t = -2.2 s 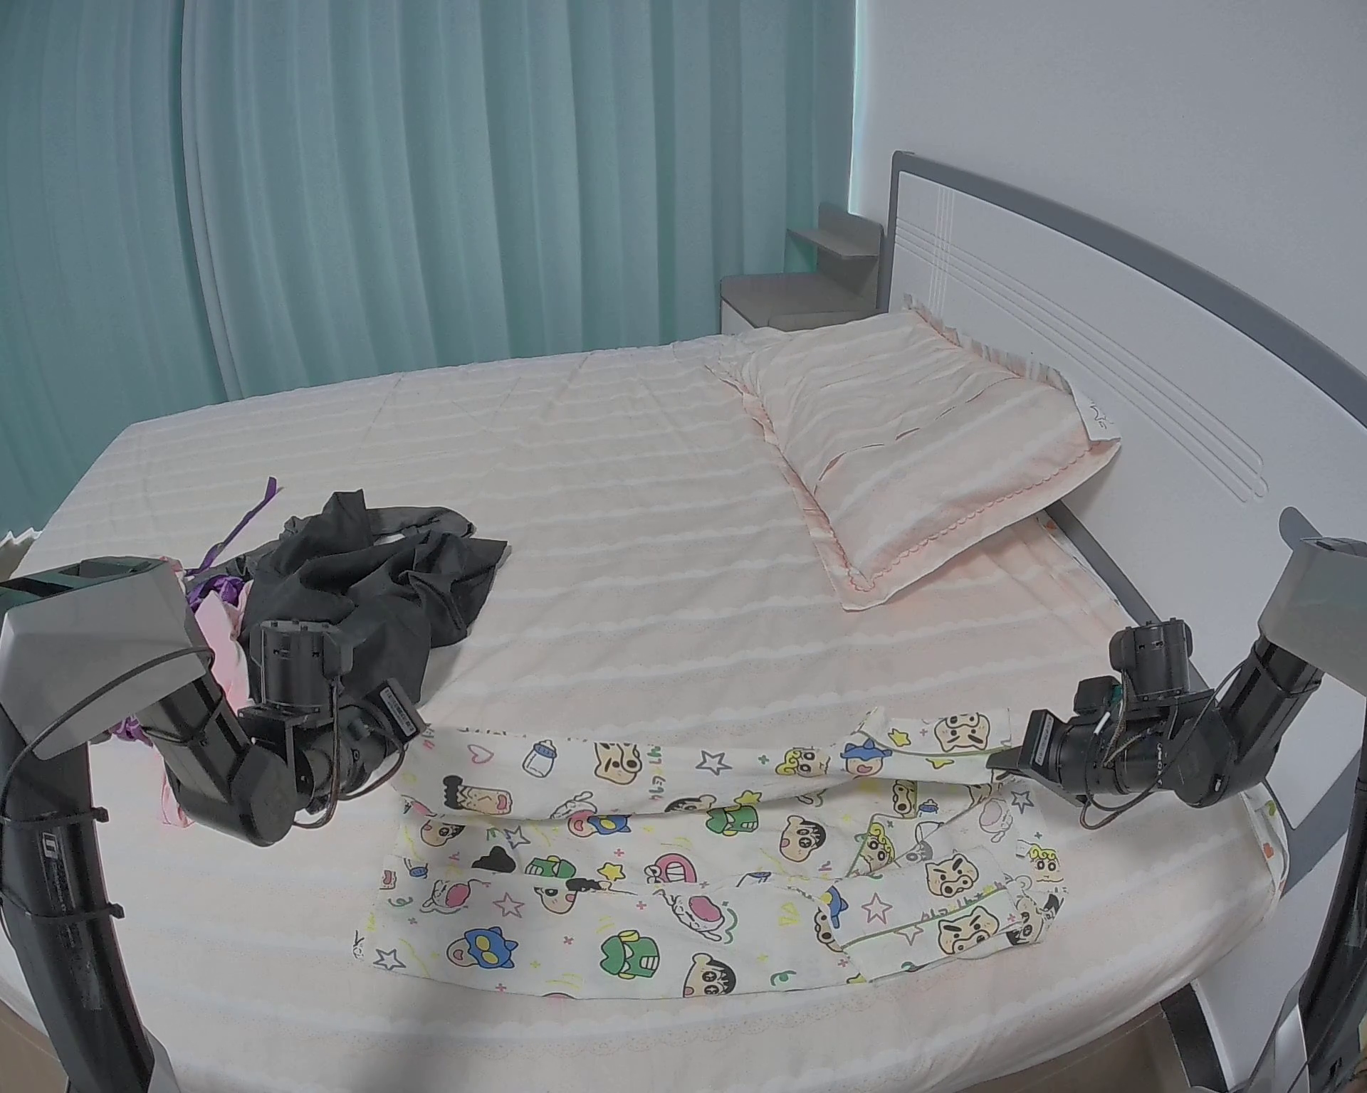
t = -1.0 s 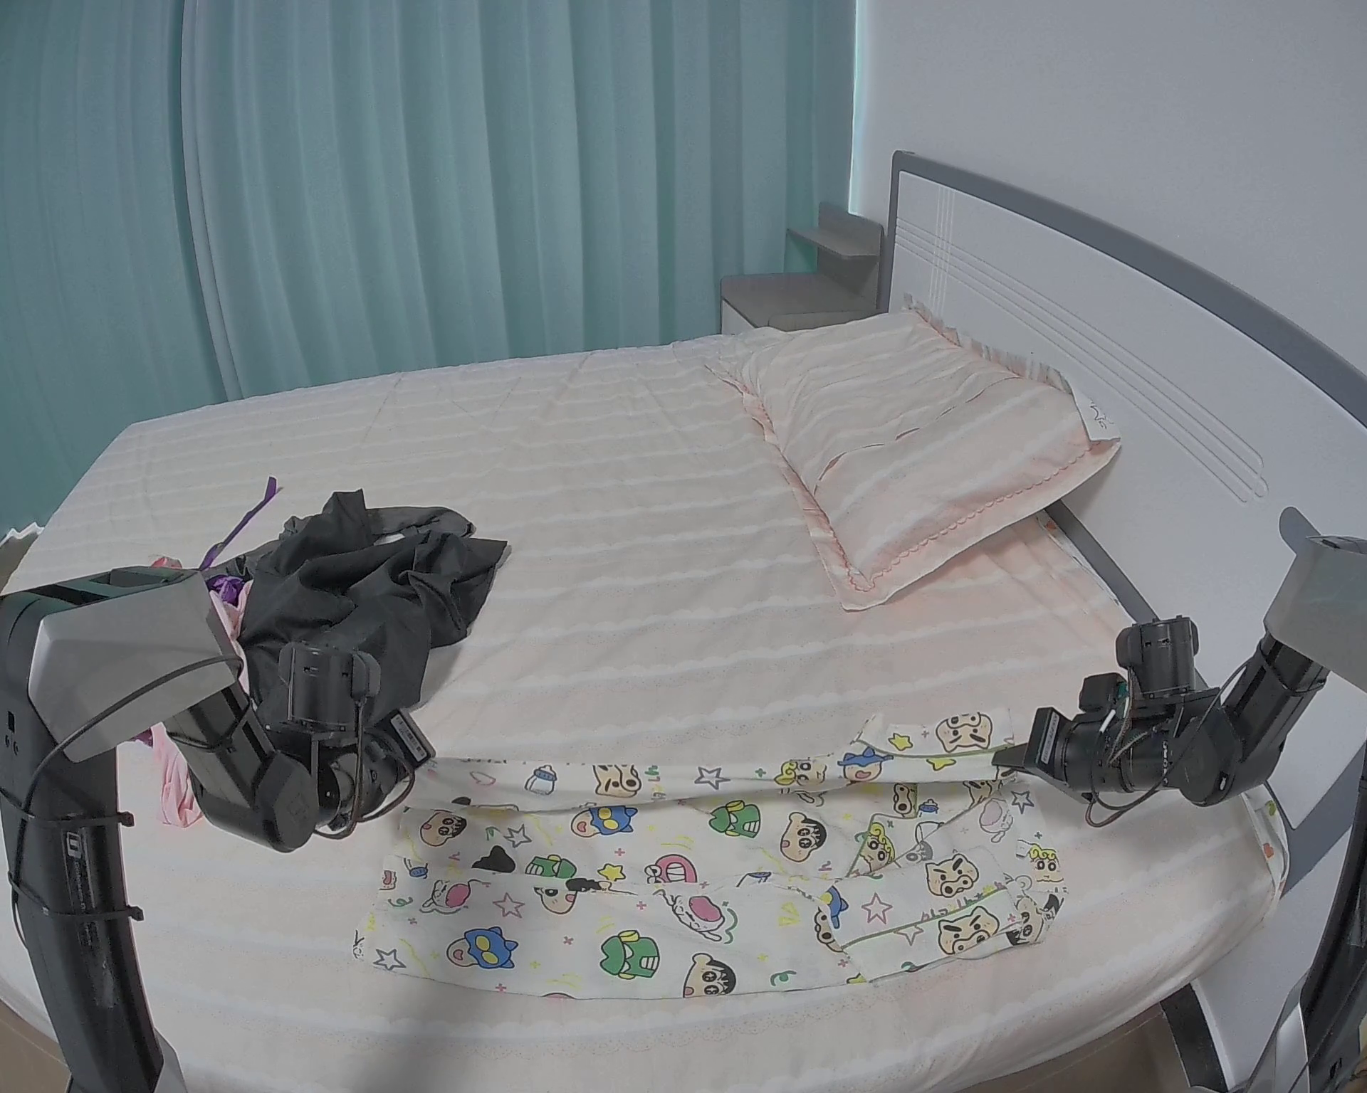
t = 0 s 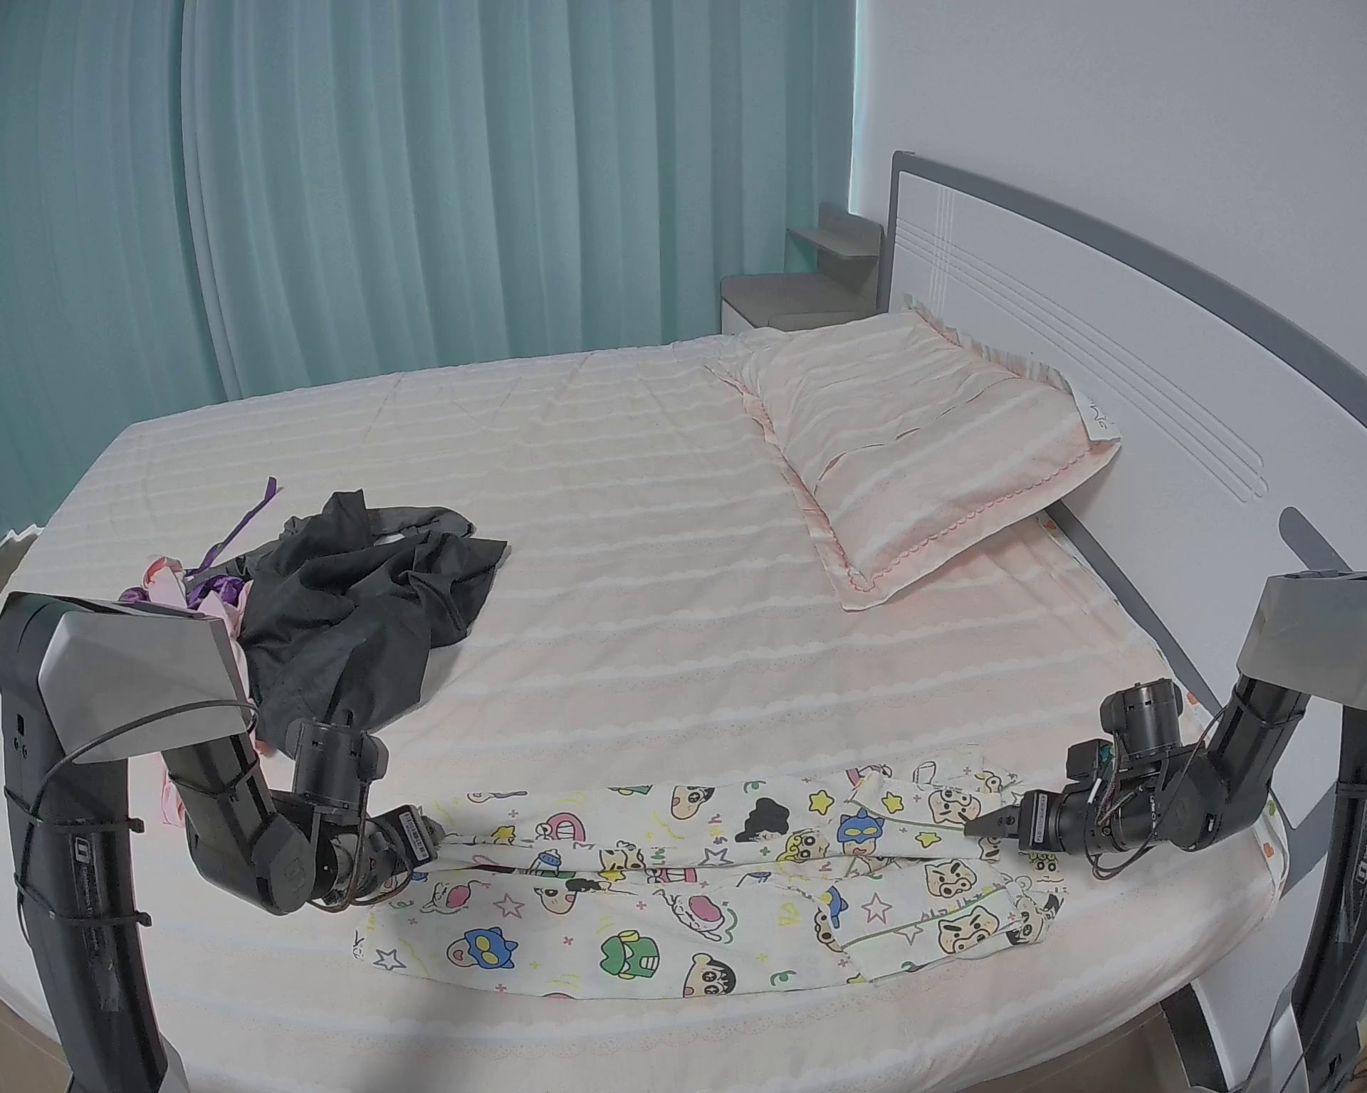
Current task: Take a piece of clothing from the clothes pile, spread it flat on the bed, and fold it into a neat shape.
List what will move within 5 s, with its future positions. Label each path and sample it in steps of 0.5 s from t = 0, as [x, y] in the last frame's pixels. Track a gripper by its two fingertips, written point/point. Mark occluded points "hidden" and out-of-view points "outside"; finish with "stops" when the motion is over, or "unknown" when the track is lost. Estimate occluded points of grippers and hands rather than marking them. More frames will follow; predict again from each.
robot's left gripper: [373, 858]/[437, 833] [309, 836]/[373, 781] [346, 834]/[372, 744] [355, 845]/[384, 756] stops
robot's right gripper: [971, 827]/[1031, 837] [991, 773]/[1058, 798] [969, 743]/[1033, 771] [939, 749]/[1003, 768] [945, 764]/[979, 771] [966, 764]/[969, 764] [942, 762]/[1000, 773] [944, 785]/[1012, 798] [971, 807]/[985, 810] [981, 793]/[985, 794] [981, 747]/[985, 747]

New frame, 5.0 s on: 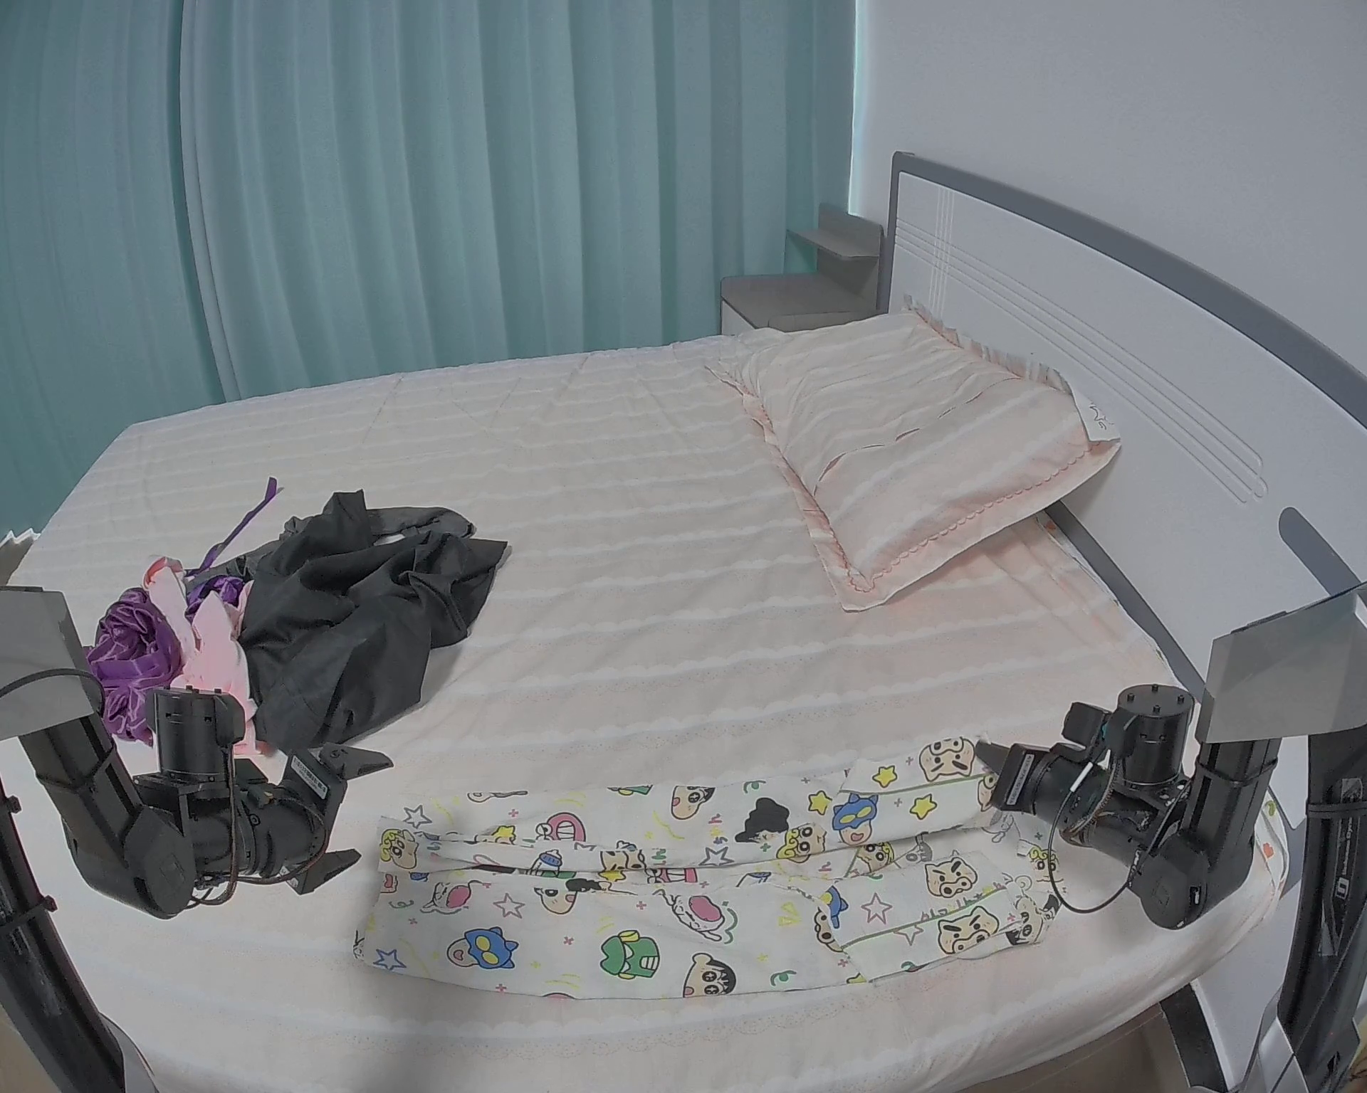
robot's right gripper: [981, 747]/[985, 747] [976, 737]/[979, 738] [952, 717]/[1019, 732] [875, 752]/[949, 768] [901, 750]/[970, 771] [964, 776]/[1031, 799] [939, 804]/[1003, 826] [945, 804]/[969, 814] [973, 810]/[976, 811] [1001, 826]/[1003, 827] [979, 806]/[1032, 831]

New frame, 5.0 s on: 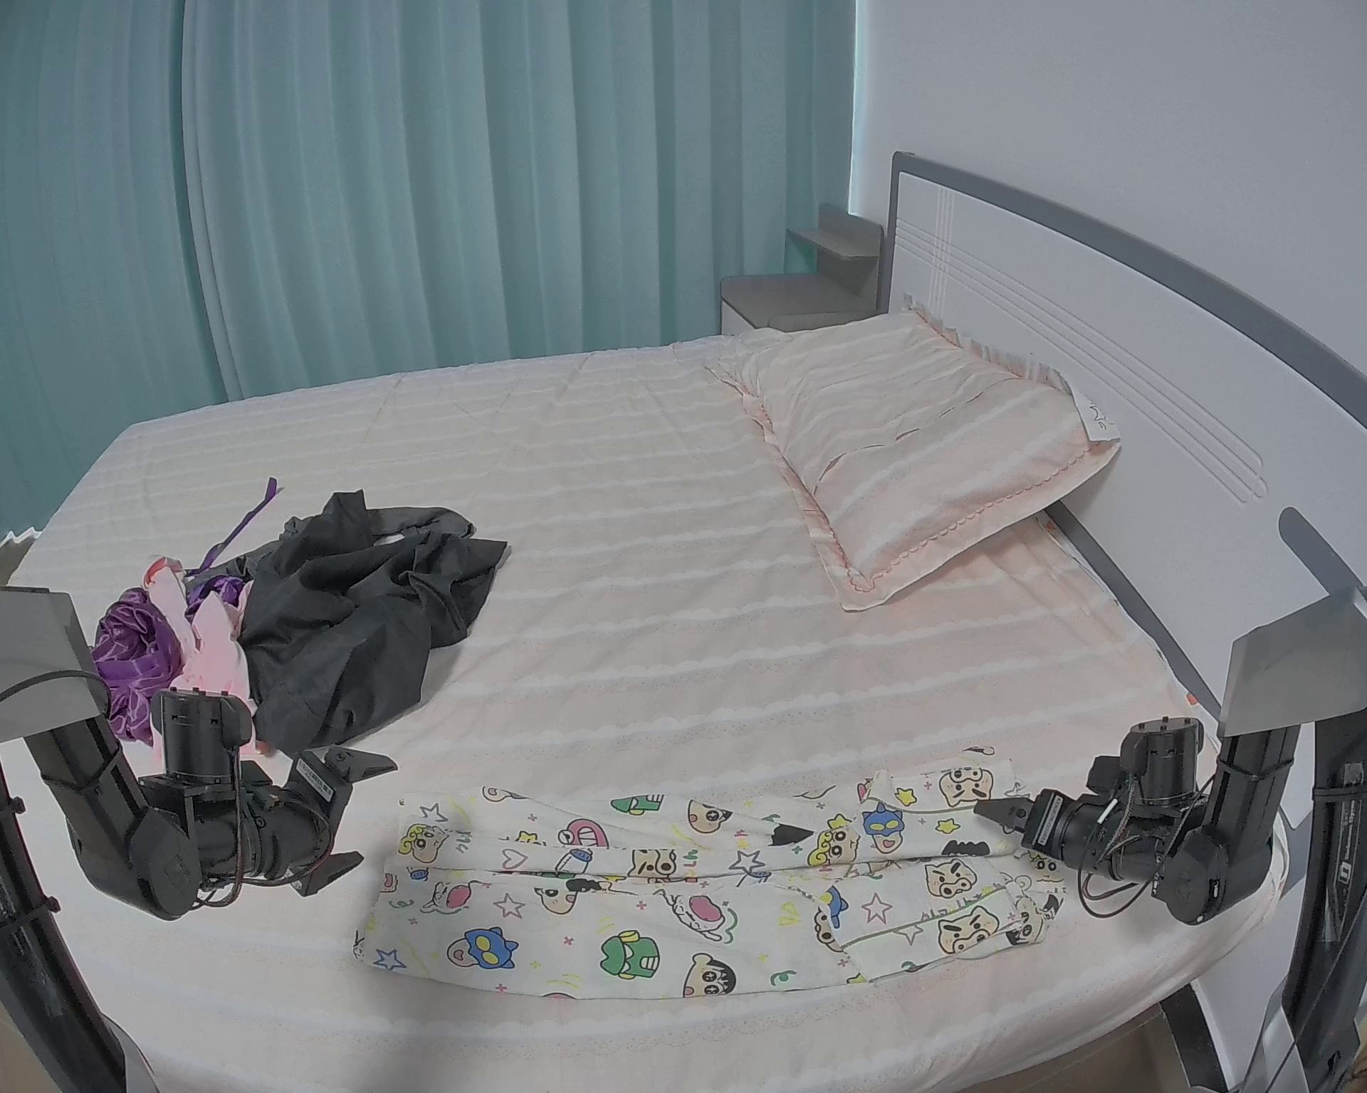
white cartoon-print garment: [718, 884] [716, 862] [717, 832] [761, 832] [814, 842] [815, 870] [816, 882] stops
robot's left gripper: [360, 853]/[392, 766] [360, 853]/[393, 768] [361, 853]/[394, 767] [361, 853]/[393, 767] [360, 861]/[396, 778] [422, 873]/[479, 802] [494, 828]/[574, 791] [515, 827]/[598, 801] [536, 852]/[614, 829] [518, 906]/[595, 900] [495, 937]/[575, 947]
robot's right gripper: [979, 806]/[1032, 831] [968, 786]/[1032, 812] [960, 783]/[1025, 809] [962, 773]/[1029, 799] [959, 770]/[1027, 795] [958, 760]/[1026, 786] [953, 762]/[1022, 787] stops

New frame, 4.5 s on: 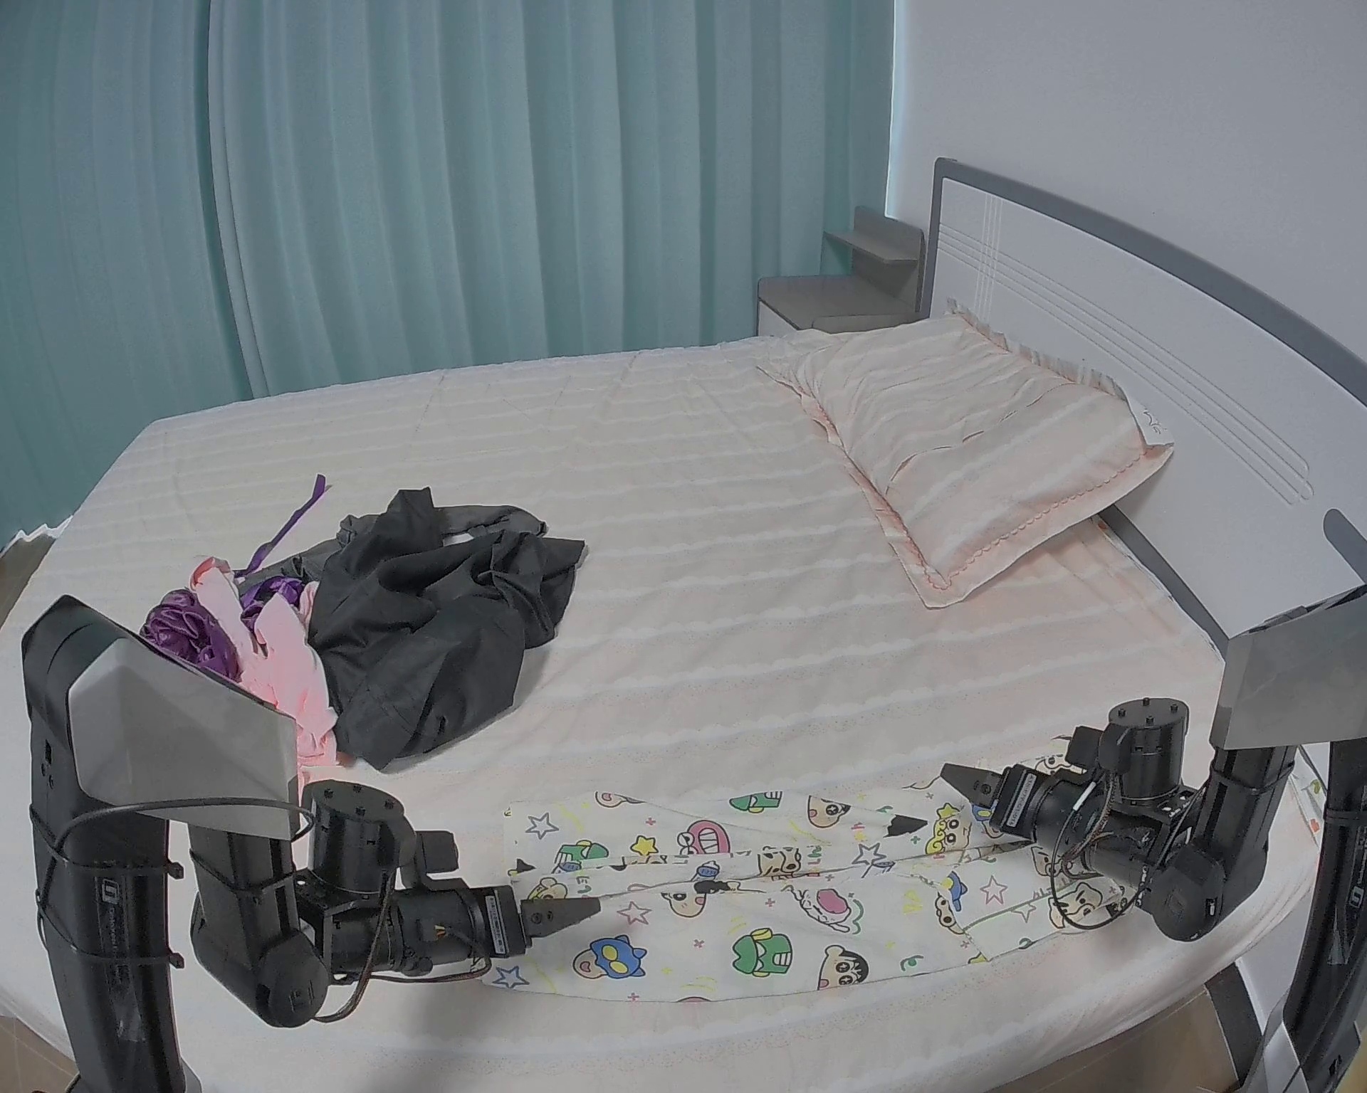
robot's left gripper: [518, 906]/[595, 900] [495, 937]/[575, 947] [513, 851]/[587, 834] [528, 811]/[604, 784] [559, 853]/[635, 835] [567, 918]/[649, 920] [536, 932]/[615, 939] [509, 855]/[587, 842] [510, 864]/[589, 849] [508, 876]/[588, 862] [508, 880]/[588, 869]

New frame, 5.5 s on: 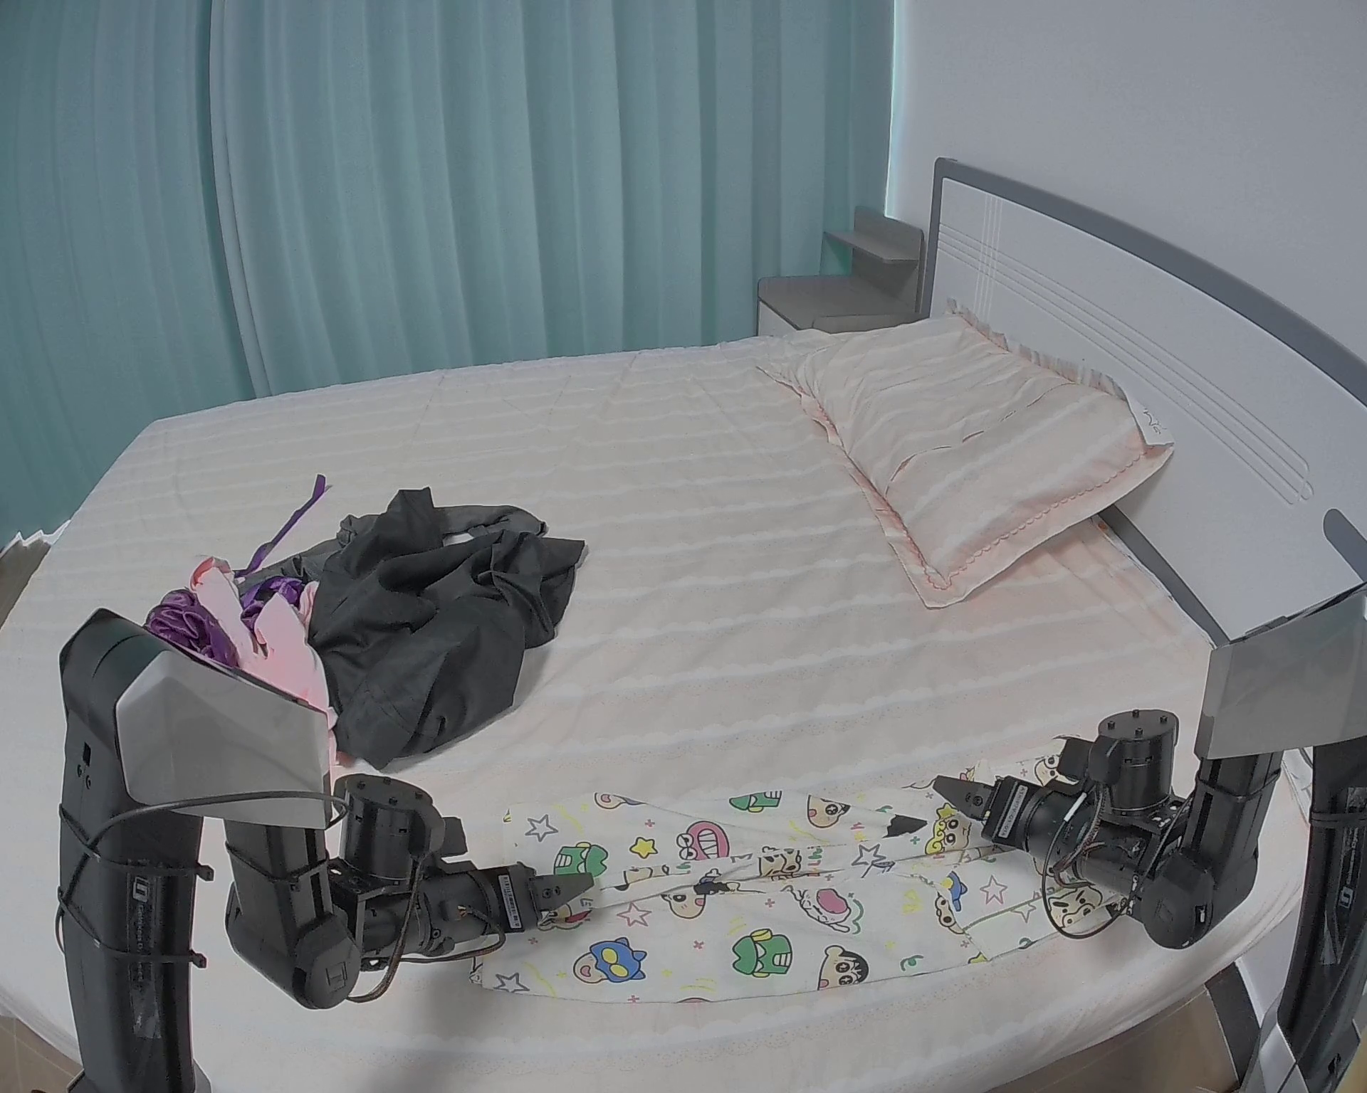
robot's left gripper: [506, 888]/[587, 877] [510, 878]/[591, 867] [536, 866]/[541, 866] [509, 842]/[512, 841] [479, 831]/[542, 815] [485, 832]/[563, 812] [503, 840]/[582, 823] [512, 841]/[591, 825] [534, 835]/[582, 825] [540, 811]/[543, 810] [535, 792]/[539, 791]

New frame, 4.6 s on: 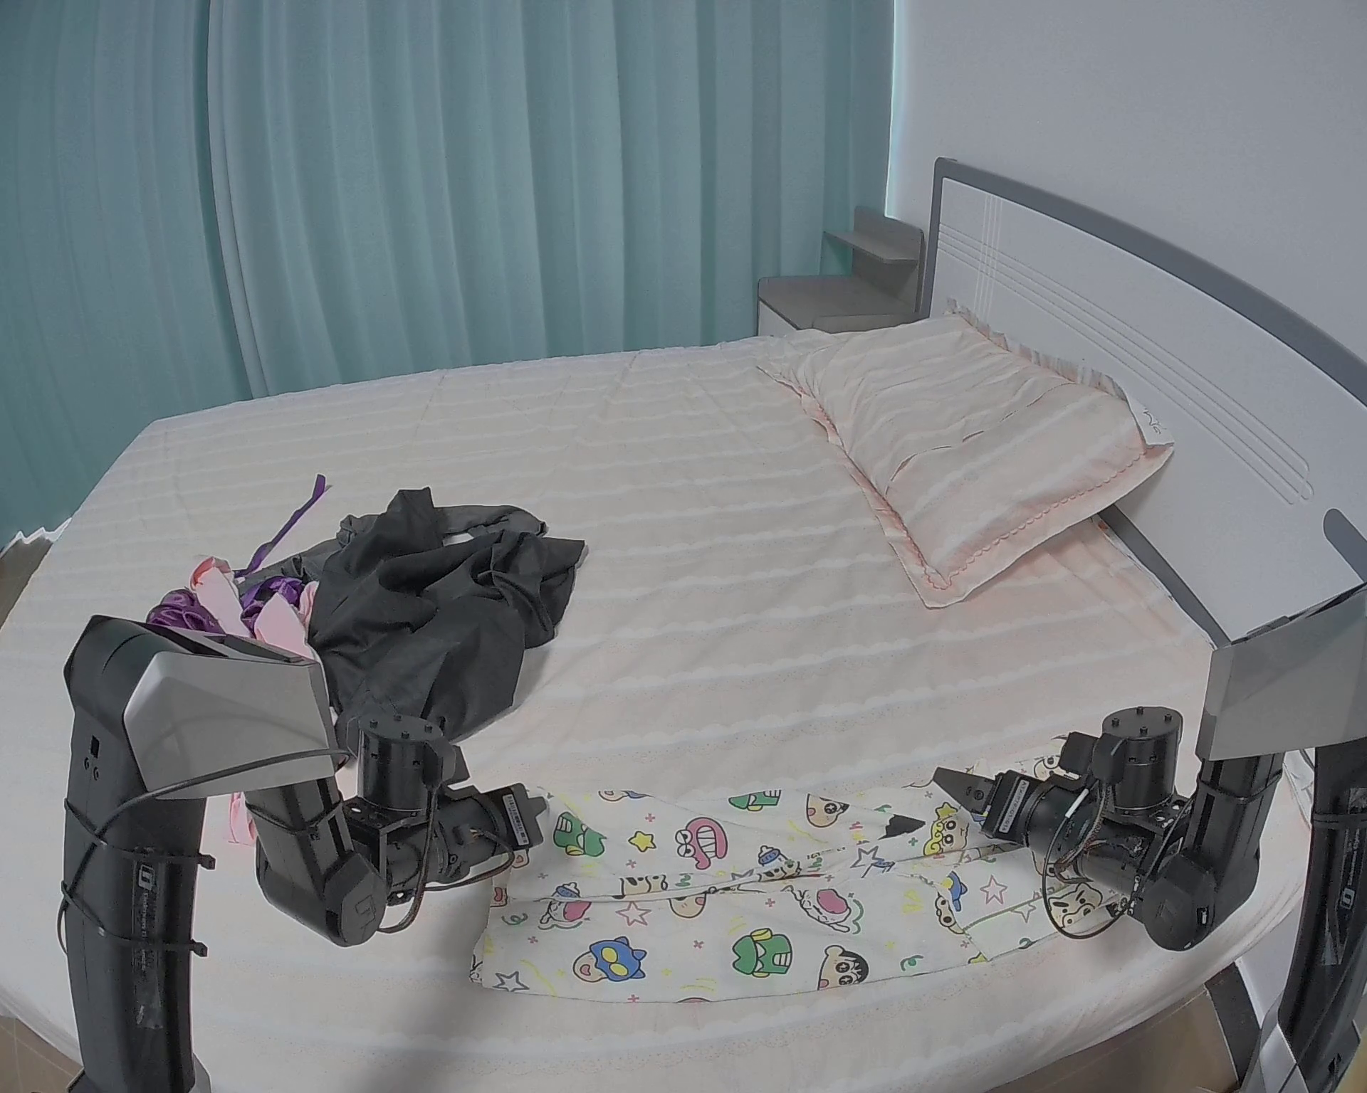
robot's left gripper: [538, 803]/[541, 802] [535, 789]/[539, 788] [532, 758]/[535, 756] [530, 772]/[538, 769] [458, 810]/[529, 767] [493, 848]/[559, 786] [501, 839]/[564, 779] [501, 853]/[564, 794] [501, 854]/[565, 796] [506, 861]/[571, 804] [507, 862]/[572, 806]
robot's right gripper: [940, 773]/[1010, 794] [940, 775]/[1010, 796] [939, 777]/[1009, 798] [948, 775]/[1017, 798] [971, 769]/[1040, 795] [1023, 774]/[1087, 812] [1033, 796]/[1095, 838] [1040, 784]/[1088, 824] [1077, 802]/[1080, 804] [1090, 791]/[1093, 794] [1070, 812]/[1108, 837]

